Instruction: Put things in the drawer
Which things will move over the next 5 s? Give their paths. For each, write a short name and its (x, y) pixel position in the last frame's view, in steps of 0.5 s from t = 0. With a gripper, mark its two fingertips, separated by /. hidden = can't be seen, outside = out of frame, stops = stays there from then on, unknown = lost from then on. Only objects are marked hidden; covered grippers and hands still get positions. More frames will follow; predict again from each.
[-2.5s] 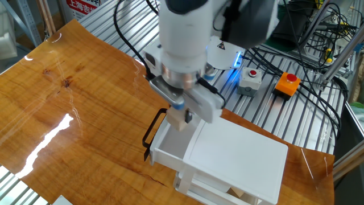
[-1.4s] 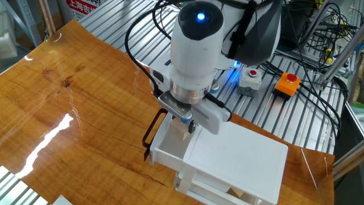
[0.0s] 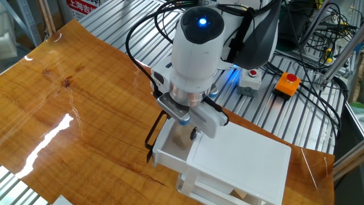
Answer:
gripper: (176, 123)/(188, 133) (170, 118)/(192, 137) (166, 108)/(189, 128) (152, 104)/(176, 122) (139, 107)/(164, 123) (132, 109)/(157, 125) (132, 109)/(157, 125) (132, 109)/(157, 125) (132, 109)/(157, 125) (145, 121)/(145, 121) (147, 126)/(147, 126)

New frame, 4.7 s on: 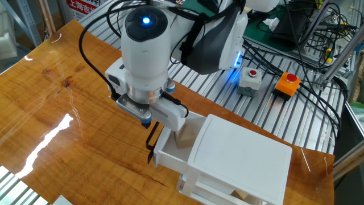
wooden block: (185, 136) (185, 136) (185, 136) (185, 136) (186, 136) (187, 136) (191, 137) (198, 140) (202, 142) hidden hidden
white drawer with black handle: (204, 157) (204, 157) (204, 157) (204, 157) (205, 157) (206, 157) (210, 158) (217, 161) (223, 163) (228, 165) (233, 167)
gripper: (146, 125)/(146, 125) (147, 126)/(147, 126) (151, 126)/(151, 126) (155, 126)/(155, 126) (159, 128)/(159, 128) (161, 128)/(161, 128) (168, 128)/(168, 128) (175, 129)/(175, 129) (182, 130)/(182, 130) (190, 129)/(190, 129) (193, 130)/(193, 130)

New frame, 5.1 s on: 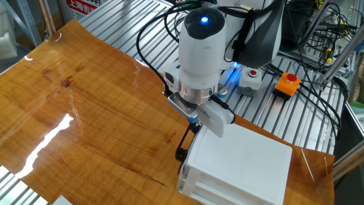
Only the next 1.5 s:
gripper: (194, 130)/(194, 130) (195, 132)/(195, 132) (195, 131)/(195, 131) (187, 127)/(187, 127)

